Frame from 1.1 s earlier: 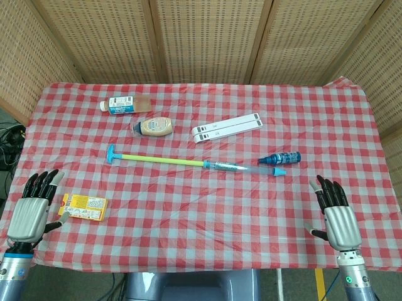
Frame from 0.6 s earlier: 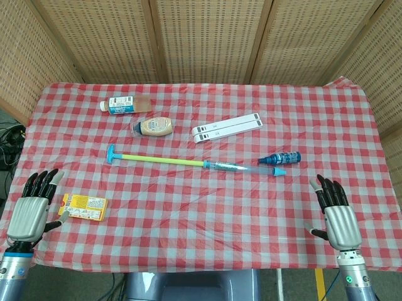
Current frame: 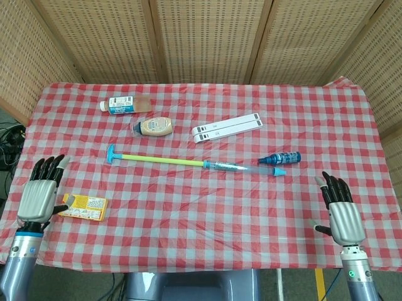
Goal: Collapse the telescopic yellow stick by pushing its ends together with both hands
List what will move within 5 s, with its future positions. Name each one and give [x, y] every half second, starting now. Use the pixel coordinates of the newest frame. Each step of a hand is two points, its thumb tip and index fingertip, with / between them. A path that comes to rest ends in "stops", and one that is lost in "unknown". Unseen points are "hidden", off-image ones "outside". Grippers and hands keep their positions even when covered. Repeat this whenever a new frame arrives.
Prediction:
telescopic yellow stick with blue ends: [197, 164] [197, 164] [197, 164] [197, 164] [197, 164] [197, 164] [197, 164] [201, 158] [204, 154] [203, 154] [200, 156]
left robot hand: [72, 198]/[68, 157] [101, 163]/[103, 145] [119, 158]/[123, 142] [120, 161]/[124, 147] [122, 163]/[125, 149] [125, 163]/[128, 150] [127, 162]/[129, 151] [126, 157]/[129, 146] [121, 151]/[124, 140] [119, 153]/[121, 141] [114, 155]/[117, 143]
right robot hand: [311, 221]/[317, 178] [317, 218]/[322, 172] [316, 214]/[324, 171] [316, 214]/[323, 171] [315, 214]/[322, 172] [315, 215]/[322, 173] [315, 216]/[322, 173] [311, 212]/[318, 170] [303, 200]/[309, 160] [286, 181]/[287, 148] [276, 175]/[277, 151]

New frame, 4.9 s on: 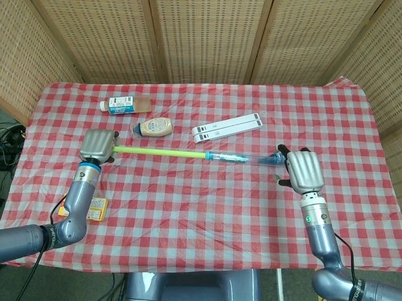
telescopic yellow stick with blue ends: [200, 156] [199, 157] [198, 158] [197, 160] [199, 163] [202, 167] [203, 169] [206, 169] [208, 170] [205, 165] [202, 164]
left robot hand: [114, 155]/[117, 143] [113, 155]/[115, 144] [111, 156]/[114, 145] [111, 158]/[115, 147] [122, 164]/[126, 153] [138, 170]/[142, 159] [151, 171]/[155, 160] [158, 172]/[162, 160] [161, 171]/[166, 160] [157, 172]/[165, 153] [144, 178]/[151, 147]
right robot hand: [275, 176]/[276, 151] [278, 174]/[281, 153] [281, 173]/[284, 155] [281, 172]/[283, 156] [275, 172]/[276, 158] [265, 175]/[265, 161] [255, 177]/[254, 162] [252, 177]/[251, 163] [253, 178]/[251, 164] [260, 184]/[254, 157] [274, 197]/[270, 156]

